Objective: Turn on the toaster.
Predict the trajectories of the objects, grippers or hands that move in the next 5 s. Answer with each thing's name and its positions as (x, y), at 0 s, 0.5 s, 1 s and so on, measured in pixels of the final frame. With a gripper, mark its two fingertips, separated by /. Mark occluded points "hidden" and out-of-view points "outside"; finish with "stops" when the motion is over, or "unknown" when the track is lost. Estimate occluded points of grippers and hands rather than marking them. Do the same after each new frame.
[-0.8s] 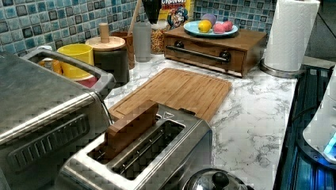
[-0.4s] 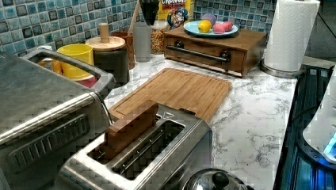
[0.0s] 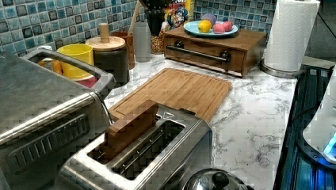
brown wooden toast slice: (131, 132) (131, 132) (131, 132) (131, 132) (131, 132) (131, 134) (130, 142) (129, 148) (129, 150) stops
black robot gripper: (154, 36)/(157, 35) (164, 52)/(167, 51) (170, 70)/(172, 68) (176, 84)/(179, 82) (183, 98)/(186, 96) (192, 108)/(194, 106) (194, 123)/(196, 122) (190, 133)/(192, 131) (188, 134)/(191, 132) (186, 135)/(189, 134) (185, 136)/(187, 135)

